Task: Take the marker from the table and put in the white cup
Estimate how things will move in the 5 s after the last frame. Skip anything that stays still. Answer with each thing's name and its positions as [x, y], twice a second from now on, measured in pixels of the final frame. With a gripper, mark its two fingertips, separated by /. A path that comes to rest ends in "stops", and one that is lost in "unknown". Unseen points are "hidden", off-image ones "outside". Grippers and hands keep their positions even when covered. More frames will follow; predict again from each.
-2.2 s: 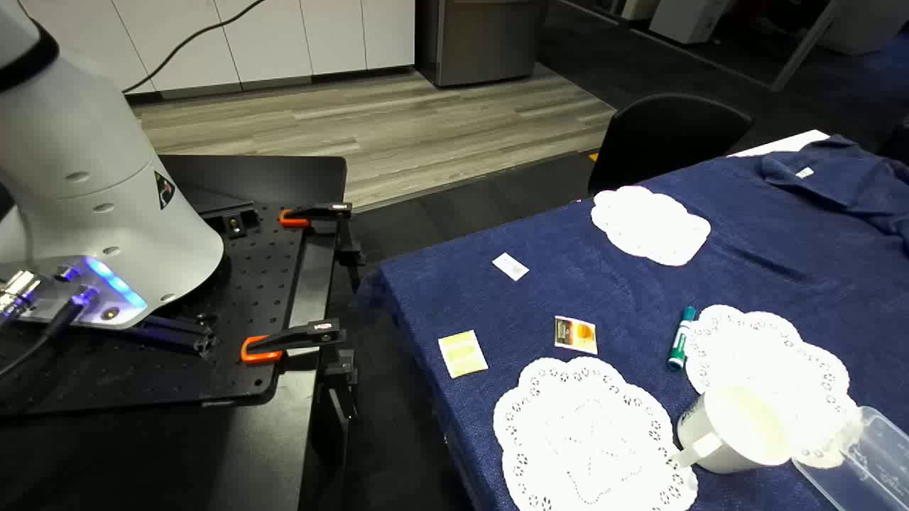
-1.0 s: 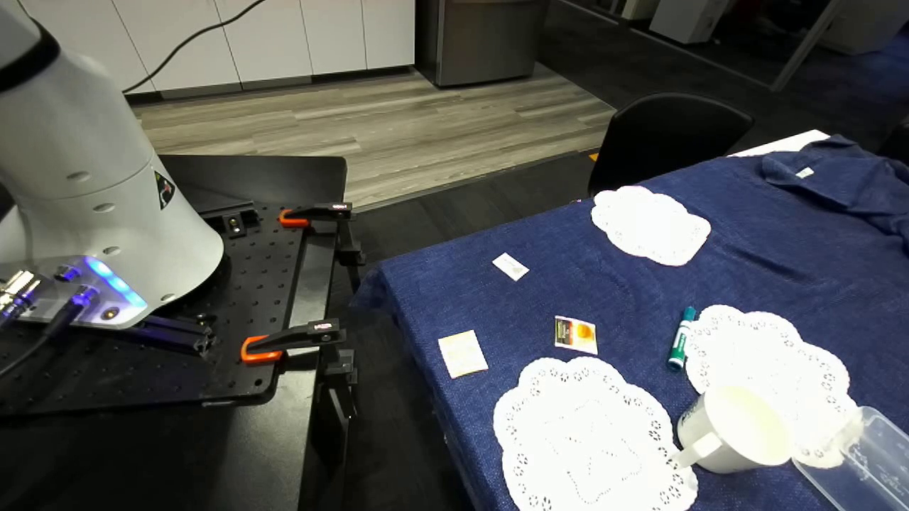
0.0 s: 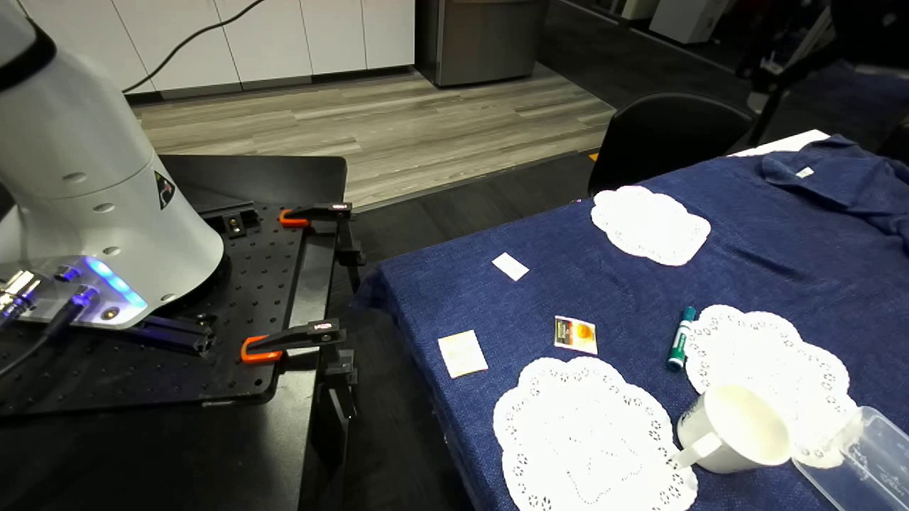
gripper: outside/[766, 143] outside/[773, 152] [887, 200]/[750, 161] [800, 228]/[703, 195] [726, 283]/[652, 247] [721, 301]/[651, 264] [728, 310]/[655, 280] [712, 331]/[647, 303] [713, 342]/[652, 315] [697, 345]/[657, 326] [691, 348]/[657, 331]

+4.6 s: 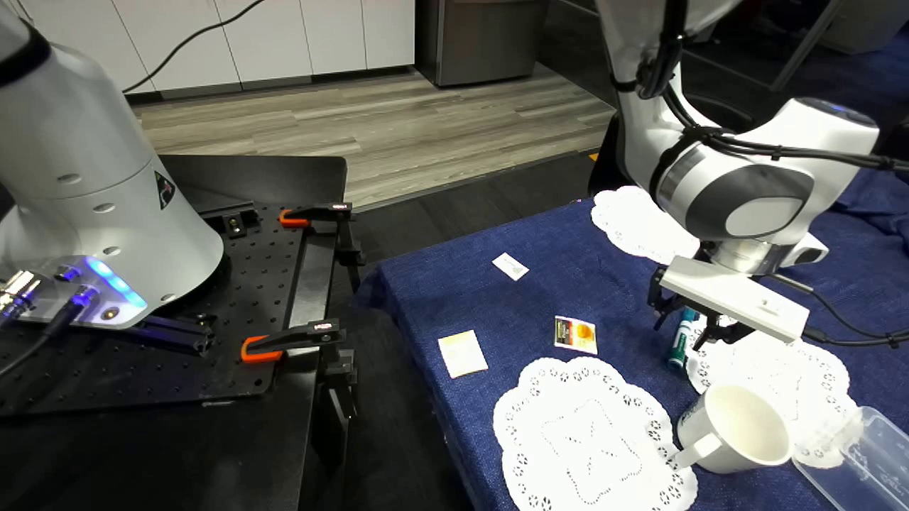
green and white marker: [683, 338] [683, 338] [683, 331] [714, 313] [736, 305] [734, 311] [769, 320] [798, 319] [798, 323] [809, 332] [822, 341]
gripper: [695, 344]/[659, 327] [689, 348]/[658, 332] [682, 344]/[670, 338] [713, 327]/[699, 320] [736, 315]/[722, 307] [731, 322]/[717, 314] [760, 326]/[745, 318] [778, 320]/[767, 312] [774, 322]/[766, 315] [781, 327]/[776, 320] [779, 332]/[781, 327]

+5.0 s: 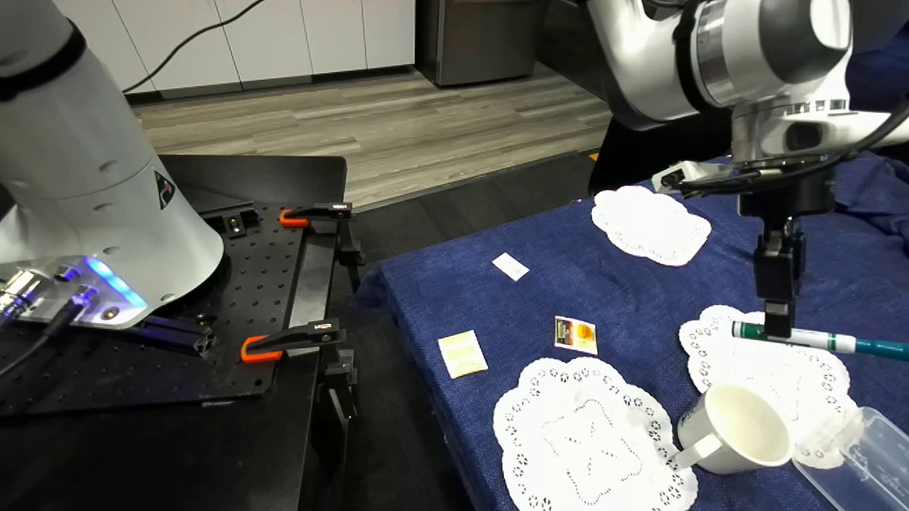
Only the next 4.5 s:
green and white marker: [822, 341] [825, 355] [827, 369] [818, 376] [820, 379] [802, 396] [791, 410] [780, 427] [765, 445] [764, 447]
gripper: [779, 332]/[781, 327] [767, 358]/[774, 357] [776, 364]/[786, 364] [768, 373]/[779, 372] [772, 377]/[783, 375] [754, 387]/[766, 385] [745, 408]/[757, 407] [747, 408]/[770, 405] [740, 392]/[796, 386] [778, 348]/[849, 345]

